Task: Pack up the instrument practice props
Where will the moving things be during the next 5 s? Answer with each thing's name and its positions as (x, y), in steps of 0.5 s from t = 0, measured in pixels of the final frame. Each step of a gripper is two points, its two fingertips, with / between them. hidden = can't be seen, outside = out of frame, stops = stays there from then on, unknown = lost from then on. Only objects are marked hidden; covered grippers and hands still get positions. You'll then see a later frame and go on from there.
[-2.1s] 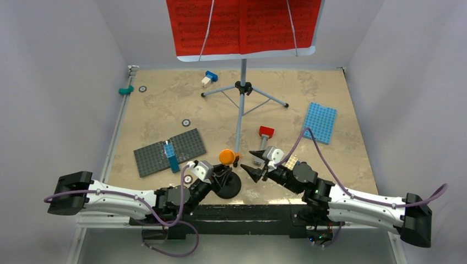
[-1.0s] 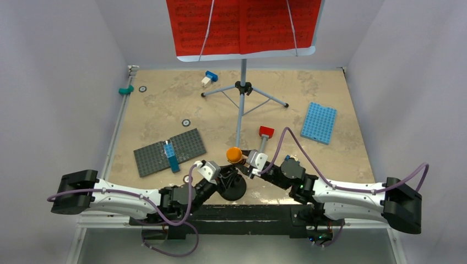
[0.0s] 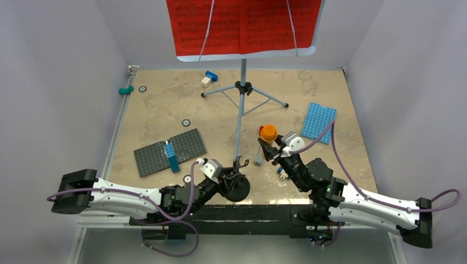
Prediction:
orange toy microphone: (268, 141) (273, 145) (273, 149) (265, 150) (238, 157) (231, 161) (224, 152) (191, 131) (168, 115) (157, 99) (154, 103)
robot's left gripper: (235, 168)/(241, 173) (224, 166)/(237, 177) (223, 178)/(234, 190) (208, 157)/(221, 171) (230, 157)/(238, 184) (232, 158)/(240, 183) (240, 166)/(242, 174) (195, 137)/(202, 140) (166, 124)/(174, 122) (155, 103)/(162, 100) (154, 110)/(160, 107)
robot's right gripper: (259, 137)/(267, 132) (265, 141)/(273, 137) (264, 147)/(271, 143) (263, 140)/(269, 135) (223, 151)/(226, 144) (219, 155)/(221, 148) (220, 158)/(220, 149) (243, 159)/(252, 144) (255, 162)/(266, 145) (257, 167)/(268, 151) (254, 163)/(268, 148)

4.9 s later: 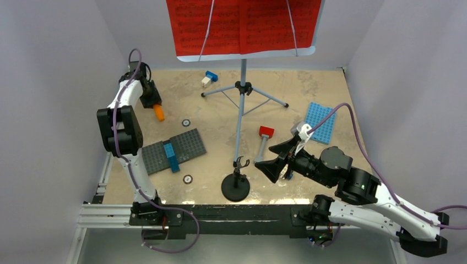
orange toy microphone: (154, 101) (153, 112) stops
black microphone stand: (236, 182) (236, 182) (236, 182) (236, 182) (236, 182) (236, 182) (236, 182) (229, 173) (208, 148) (187, 122) (165, 96)
robot's left gripper: (154, 107)/(160, 104) (153, 120)/(160, 117) (148, 121)/(164, 115) (173, 101)/(194, 100) (217, 159)/(226, 174) (228, 173)/(237, 188) (237, 171)/(243, 179) (231, 164)/(234, 168) (178, 116)/(183, 116) (167, 85)/(172, 84) (159, 83)/(163, 82)
robot's right gripper: (255, 163)/(268, 148) (254, 161)/(268, 146) (263, 154)/(279, 139) (258, 157)/(274, 144) (259, 161)/(275, 149) (259, 161)/(275, 150) (261, 162)/(276, 151) (260, 164)/(275, 153) (255, 168)/(270, 156) (251, 170)/(265, 157) (249, 168)/(263, 155)

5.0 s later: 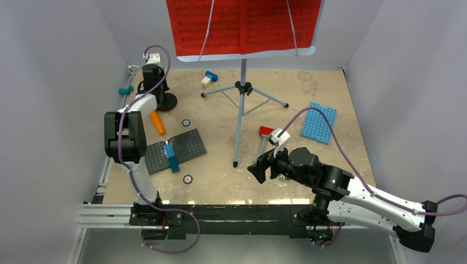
light blue tripod music stand: (244, 63) (244, 63) (244, 63) (244, 63) (244, 63) (244, 63) (241, 65) (235, 71) (230, 75) stops
red sheet music page: (280, 24) (280, 24) (280, 24) (280, 24) (280, 24) (280, 24) (278, 26) (271, 30) (267, 34) stops
red sheet music page: (205, 26) (205, 26) (205, 26) (205, 26) (205, 26) (205, 26) (202, 28) (191, 31) (184, 35) stops
robot's left gripper: (158, 83)/(163, 82) (156, 85)/(167, 83) (147, 71)/(168, 65) (213, 116)/(231, 120) (233, 127)/(249, 134) (238, 135)/(248, 139) (238, 141)/(240, 141) (229, 152)/(231, 153) (224, 156)/(228, 159) (212, 131)/(229, 138) (217, 104)/(231, 113)
robot's right gripper: (248, 168)/(263, 155) (246, 165)/(262, 152) (249, 163)/(265, 151) (253, 157)/(269, 149) (257, 159)/(273, 152) (258, 161)/(274, 153) (259, 161)/(275, 153) (259, 160)/(275, 153) (261, 158)/(277, 149) (286, 130)/(306, 122) (301, 83)/(322, 77)

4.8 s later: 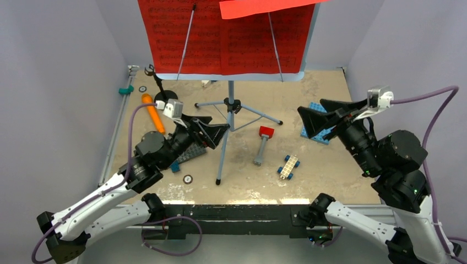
red sheet music page: (266, 34) (266, 34) (266, 34) (266, 34) (266, 33) (266, 33) (273, 35) (275, 37) (274, 39) (275, 43) (275, 44)
red sheet music page: (184, 35) (184, 35) (184, 35) (184, 35) (184, 35) (184, 35) (187, 35) (188, 35) (189, 34) (193, 35) (193, 35)
robot's left gripper: (212, 117)/(228, 124) (208, 91)/(218, 105) (248, 60)/(258, 80) (265, 51)/(279, 63) (272, 35)/(286, 41) (278, 33)/(285, 36) (282, 35)/(282, 35) (280, 37)/(280, 37) (279, 41)/(279, 41) (277, 45)/(277, 45) (277, 45)/(277, 45)
robot's right gripper: (298, 105)/(319, 98) (302, 66)/(322, 61) (297, 61)/(311, 57) (297, 60)/(311, 57) (297, 57)/(312, 54) (297, 57)/(312, 53) (301, 56)/(318, 53) (305, 52)/(323, 50) (302, 52)/(320, 49) (308, 54)/(327, 46) (307, 66)/(334, 49)

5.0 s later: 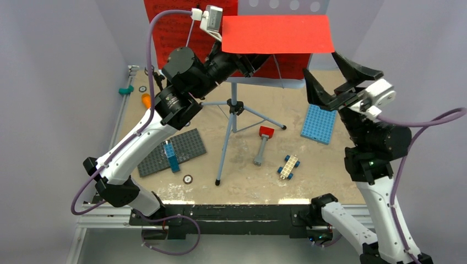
red sheet music page: (275, 44) (275, 44) (275, 44) (274, 44) (323, 45) (361, 58) (361, 99) (334, 128) (300, 133) (301, 104) (295, 66)
robot's left gripper: (277, 45)/(277, 45) (277, 45)/(277, 45) (277, 45)/(277, 45) (277, 45)/(277, 45) (277, 46)/(277, 46) (275, 46)/(275, 46) (271, 45)/(281, 50) (258, 67)/(266, 76) (243, 122)/(244, 133) (219, 138)/(220, 150) (212, 139)/(217, 148)
robot's right gripper: (304, 67)/(331, 50) (307, 56)/(343, 40) (295, 43)/(329, 26) (299, 34)/(301, 33) (358, 16)/(358, 16) (450, 48)/(450, 48) (412, 64)/(412, 64) (340, 99)/(340, 99) (314, 120)/(314, 120) (319, 100)/(319, 100) (322, 60)/(322, 60)

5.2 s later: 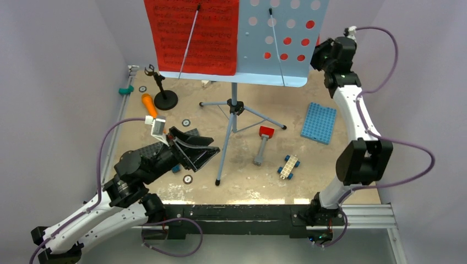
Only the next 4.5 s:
red sheet music page: (290, 51) (271, 89) (279, 97) (281, 100) stops
robot's left gripper: (213, 139)/(219, 147) (218, 141)/(226, 148) (214, 142)/(223, 147) (200, 141)/(213, 141) (174, 118)/(187, 128) (134, 55)/(161, 70) (183, 44)/(210, 54) (183, 35)/(205, 43) (193, 31)/(202, 35) (195, 34)/(195, 34)
robot's right gripper: (304, 51)/(304, 51) (293, 90)/(293, 90) (295, 89)/(303, 98) (302, 104)/(311, 113) (255, 140)/(266, 134) (235, 113)/(253, 102) (232, 90)/(253, 82) (236, 85)/(257, 77) (237, 82)/(259, 74) (240, 77)/(263, 70)

